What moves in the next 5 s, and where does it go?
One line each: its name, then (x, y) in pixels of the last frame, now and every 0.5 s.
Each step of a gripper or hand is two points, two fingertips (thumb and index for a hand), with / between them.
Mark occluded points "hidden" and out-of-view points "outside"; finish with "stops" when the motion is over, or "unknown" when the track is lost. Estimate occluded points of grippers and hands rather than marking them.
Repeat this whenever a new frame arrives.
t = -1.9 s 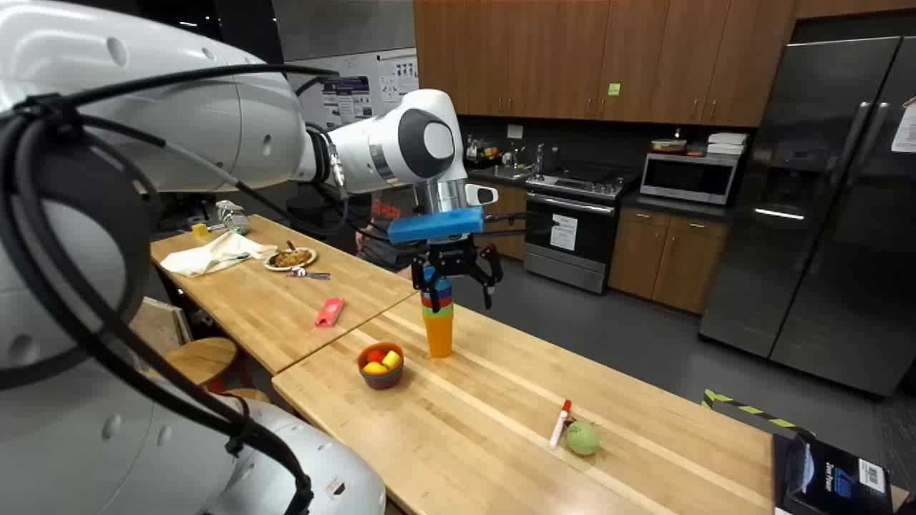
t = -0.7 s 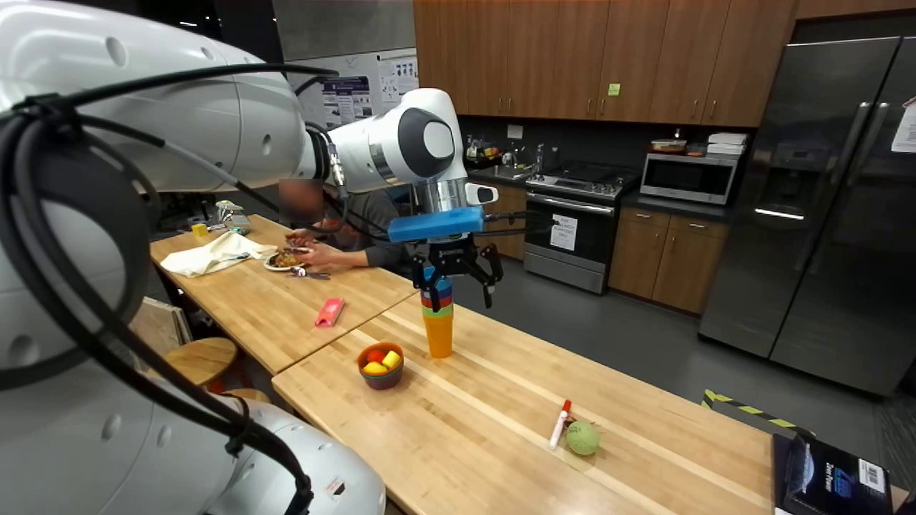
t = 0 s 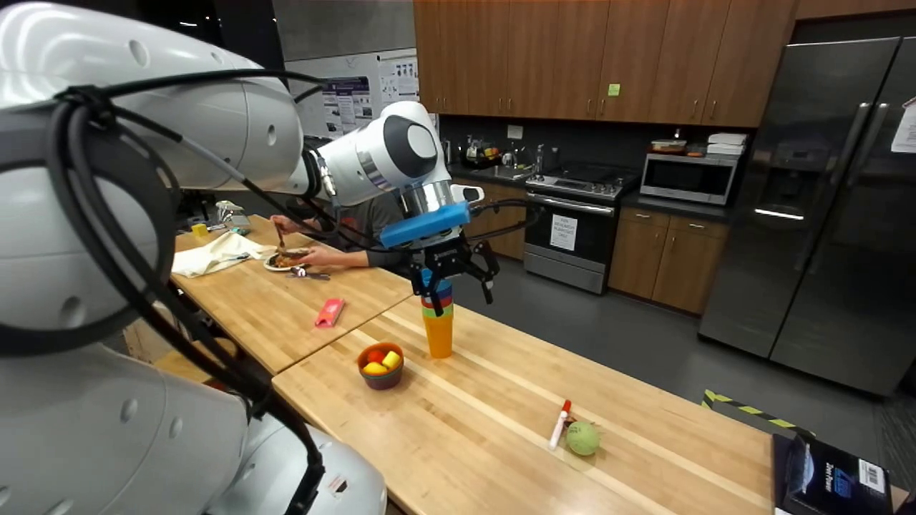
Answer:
gripper: (489, 305)/(443, 316) (455, 303)/(411, 317) (421, 277)/(378, 296) (420, 275)/(378, 294) (420, 275)/(378, 294) (420, 275)/(378, 294) (420, 275)/(378, 294) (391, 284)/(349, 301) (358, 293)/(318, 310) stops

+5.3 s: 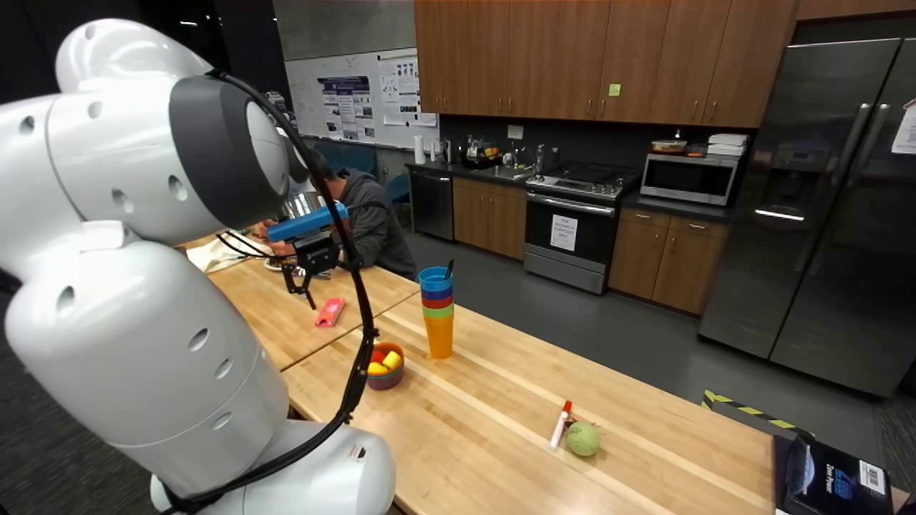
gripper: (359, 292)/(318, 309) (362, 294)/(321, 310) (398, 291)/(357, 303) (419, 290)/(377, 299) (419, 289)/(377, 299) (419, 289)/(377, 298) (419, 289)/(377, 298) (419, 289)/(377, 298) (419, 289)/(377, 298) (419, 289)/(377, 298) (427, 290)/(385, 300)

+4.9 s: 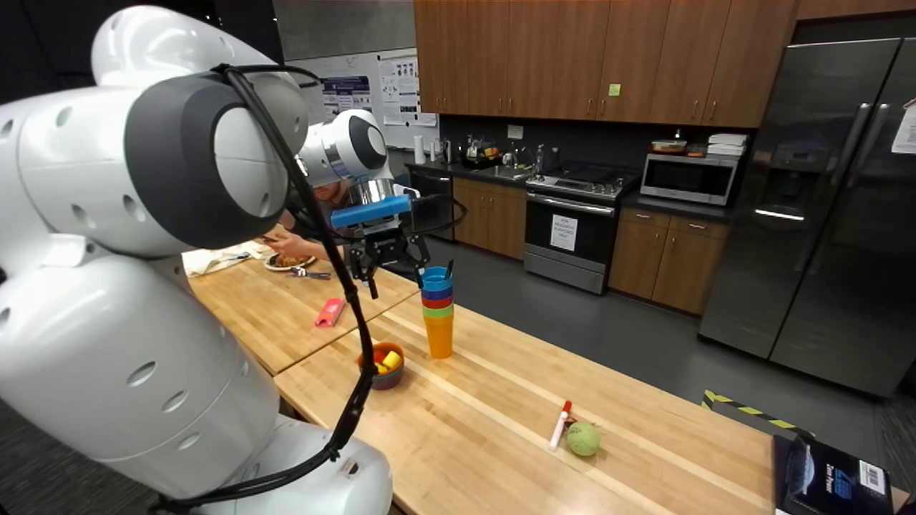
gripper: (420, 290)/(379, 299) (470, 291)/(427, 300) (530, 291)/(484, 297) (546, 291)/(499, 296) (545, 291)/(499, 296) (529, 299)/(484, 304) (470, 321)/(427, 329) (415, 327)/(374, 340) (412, 328)/(371, 342) (412, 328)/(371, 342) (432, 319)/(391, 331)

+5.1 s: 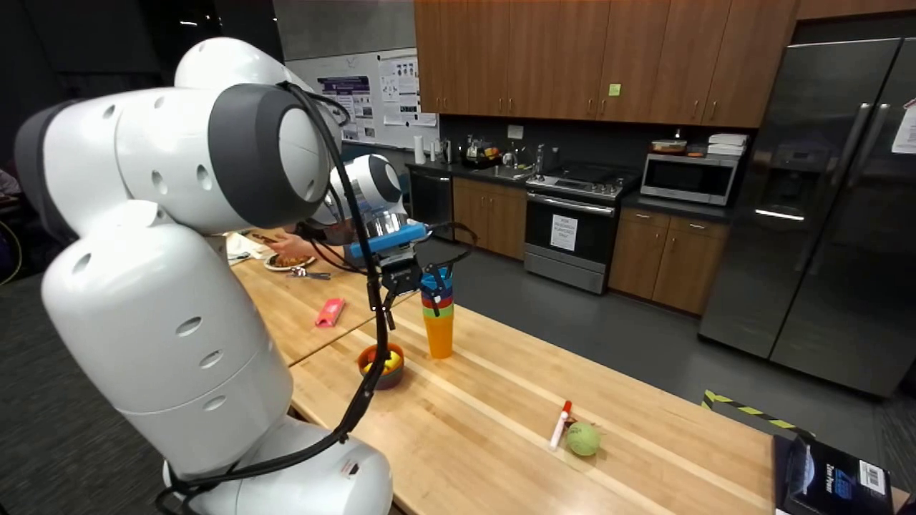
human hand on the right: (276, 237)/(266, 243) (278, 240)/(268, 246) (288, 245)/(278, 251) (300, 249)/(288, 256) outside (318, 249)/(308, 256) stops
gripper: (437, 318)/(396, 330) (480, 316)/(437, 325) (520, 310)/(475, 312) (540, 305)/(496, 307) (539, 304)/(496, 307) (540, 303)/(496, 306) (539, 303)/(496, 306) (530, 288)/(492, 287) (528, 256)/(494, 256) (529, 252)/(495, 253) (528, 262)/(494, 264)

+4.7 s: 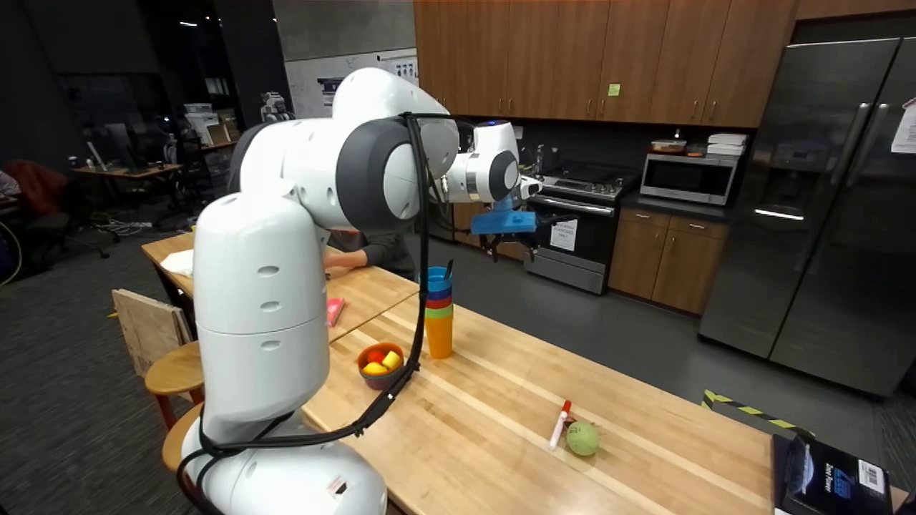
gripper: (531, 261)/(497, 261) (514, 258)/(480, 260) (501, 253)/(468, 256) (502, 253)/(468, 256) (502, 253)/(468, 256) (502, 253)/(468, 256) (502, 253)/(468, 256) (521, 249)/(486, 251) (569, 241)/(530, 242) (618, 255)/(576, 255) (633, 286)/(592, 285)

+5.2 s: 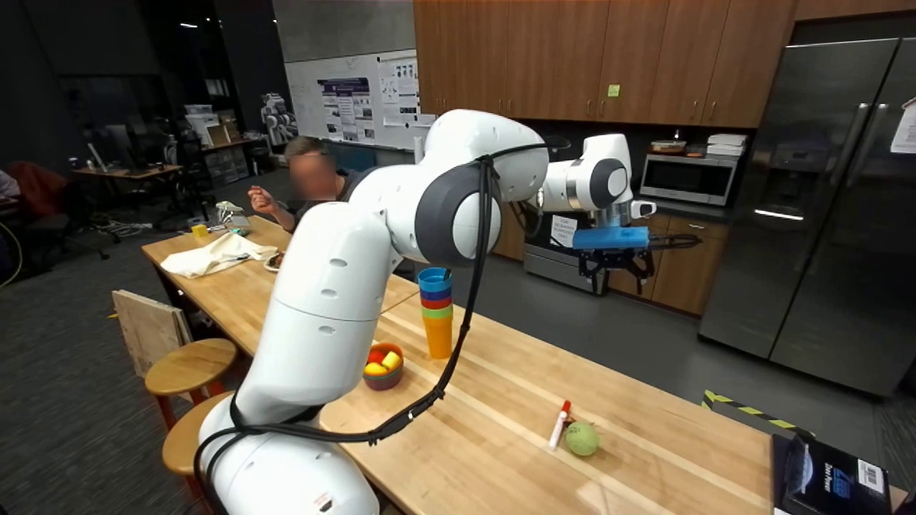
human hand on the left: (259, 190)/(250, 192) (259, 190)/(251, 192) (261, 192)/(252, 192) (274, 187)/(266, 186) (281, 182)/(273, 183) (278, 176)/(269, 182) (275, 170)/(265, 180) (275, 171)/(265, 182) (279, 180)/(269, 183) (267, 183)/(259, 184) (265, 179)/(258, 183)
gripper: (638, 293)/(597, 292) (653, 302)/(612, 301) (655, 297)/(614, 296) (660, 307)/(618, 305) (650, 317)/(610, 315) (641, 303)/(601, 302) stops

